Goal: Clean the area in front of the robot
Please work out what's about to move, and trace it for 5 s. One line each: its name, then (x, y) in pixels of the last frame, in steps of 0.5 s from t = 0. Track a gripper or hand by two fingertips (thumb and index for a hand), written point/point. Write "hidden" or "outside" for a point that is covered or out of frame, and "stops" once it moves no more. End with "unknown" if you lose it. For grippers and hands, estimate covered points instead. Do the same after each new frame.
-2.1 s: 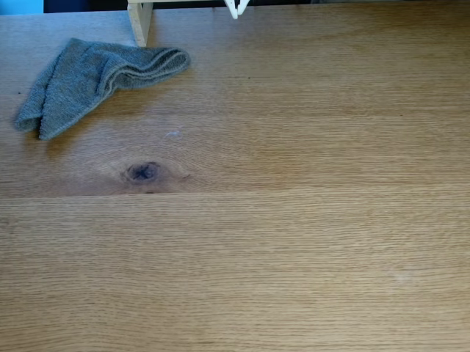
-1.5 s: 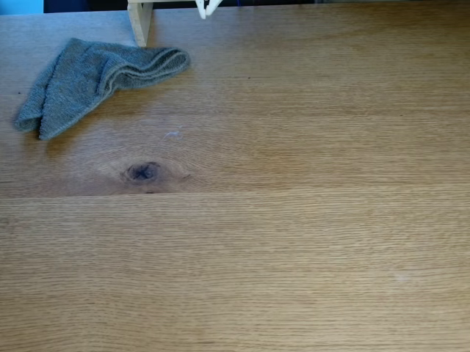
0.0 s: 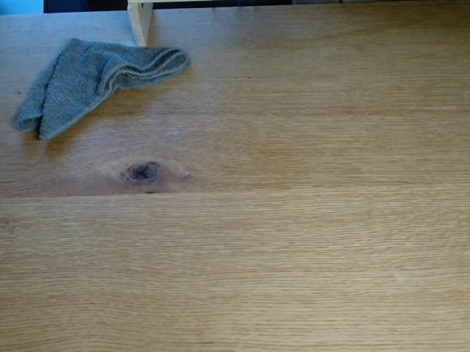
gray cloth: (88, 80) (88, 80) (88, 80) (81, 80) (73, 79) (58, 70) (92, 63) (164, 67) (221, 78) (209, 119) (184, 142)
white robot gripper: outside outside (104, 64)/(127, 84) (94, 66)/(112, 82) (83, 70)/(93, 79) (54, 63)/(59, 68) (76, 43)/(82, 45) (149, 32)/(157, 31) (205, 56)/(212, 54) (198, 90)/(206, 89) (179, 117)/(187, 117)

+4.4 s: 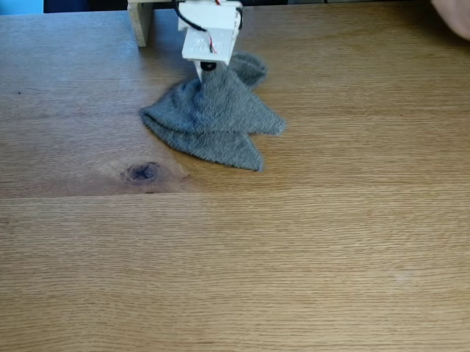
gray cloth: (214, 114) (189, 137) (164, 160) (137, 169) (206, 116) (203, 154) (198, 132) (193, 110) (194, 119) (195, 129) (164, 153)
white robot gripper: (202, 85)/(210, 84) (183, 112)/(191, 111) (164, 138)/(172, 139) (142, 151)/(150, 153) (211, 101)/(219, 101) (206, 141)/(214, 140) (202, 120)/(209, 120) (197, 98)/(204, 100) (197, 110)/(204, 111) (196, 121)/(204, 122) (169, 141)/(176, 143)
human hand: outside outside outside (468, 51)/(461, 67) outside (469, 101)/(469, 125) outside outside outside outside outside

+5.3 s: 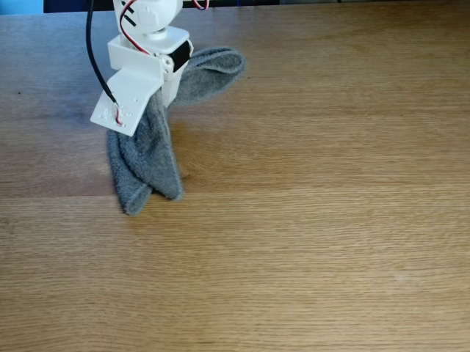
gray cloth: (162, 125) (179, 122) (129, 98) (90, 88) (84, 109) stops
white robot gripper: (158, 103)/(165, 107) (166, 88)/(173, 91) (114, 73)/(121, 77) (74, 61)/(87, 69) (82, 60)/(111, 73) (163, 67)/(170, 66) (222, 62)/(228, 57) (203, 29)/(208, 25) (210, 25)/(215, 21) (219, 22)/(224, 18) (223, 21)/(228, 17)

